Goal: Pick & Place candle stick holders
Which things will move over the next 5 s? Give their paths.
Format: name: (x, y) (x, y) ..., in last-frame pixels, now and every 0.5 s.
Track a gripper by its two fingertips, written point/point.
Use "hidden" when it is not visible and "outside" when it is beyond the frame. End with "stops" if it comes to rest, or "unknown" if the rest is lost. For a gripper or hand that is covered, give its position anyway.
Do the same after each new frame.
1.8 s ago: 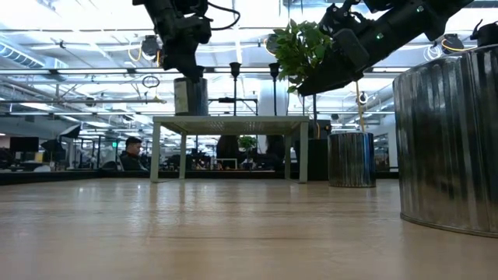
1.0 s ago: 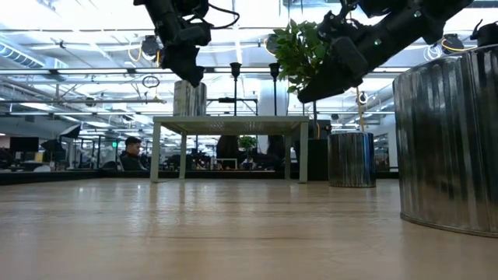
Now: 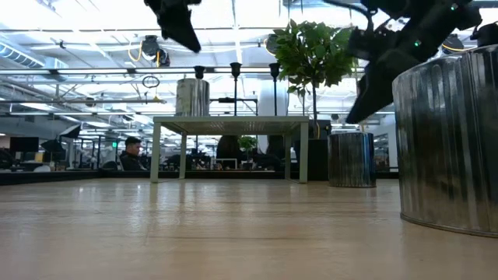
ribbed silver candle holder: (352, 159) (352, 159) (336, 143) (301, 121) (263, 98) (245, 91) (242, 94) stops
robot's left gripper: (198, 54)/(199, 52) (194, 11)/(192, 6) (194, 7)/(192, 2) (198, 5)/(197, 0) (202, 0)/outside (200, 3)/outside stops
robot's right gripper: (352, 117)/(348, 116) (356, 138)/(353, 135) (343, 130)/(343, 130) (282, 18)/(282, 18) (244, 60)/(244, 60) (244, 75)/(244, 75) (236, 81)/(236, 82) (236, 79)/(236, 79) (239, 75)/(240, 76) (232, 67)/(235, 69) (266, 63)/(267, 64)

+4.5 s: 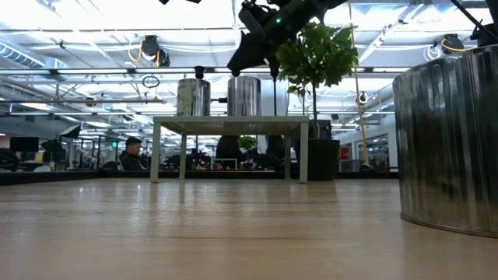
ribbed silver candle holder: (463, 142) (463, 142) (463, 142) (463, 142) (463, 142) (466, 142) (468, 142) (471, 142) (461, 138) (414, 127) (300, 96)
robot's right gripper: (232, 67)/(235, 69) (266, 63)/(267, 64) (264, 89)/(266, 89) (256, 84)/(258, 85) (278, 65)/(278, 67) (361, 25)/(342, 41) outside/(496, 11) outside outside (421, 56)/(421, 57) (306, 59)/(306, 59)

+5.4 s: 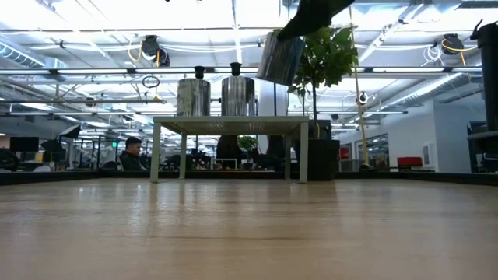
ribbed silver candle holder: (281, 58) (281, 77) (282, 95) stops
robot's left gripper: outside outside outside outside (202, 1)/outside (202, 0)/outside (202, 0)/outside (202, 0)/outside outside outside (123, 23)/(122, 22)
robot's right gripper: (280, 38)/(280, 38) (276, 74)/(276, 74) (279, 77)/(279, 77) (275, 73)/(275, 73) (272, 53)/(272, 54) (280, 78)/(280, 78) (282, 87)/(282, 87) (281, 85)/(281, 85) (288, 45)/(288, 45) (340, 19)/(340, 19) (369, 37)/(369, 37)

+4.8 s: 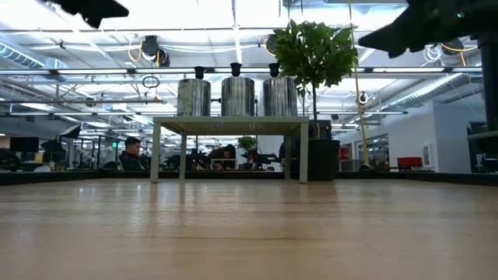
robot's left gripper: (131, 14)/(130, 13) (115, 40)/(114, 40) (113, 60)/(112, 60) (123, 62)/(123, 62) stops
robot's right gripper: (359, 37)/(359, 37) (378, 43)/(378, 43) (384, 54)/(384, 54) (386, 58)/(386, 58) (386, 59)/(386, 59) (381, 67)/(381, 67) (382, 78)/(382, 78) stops

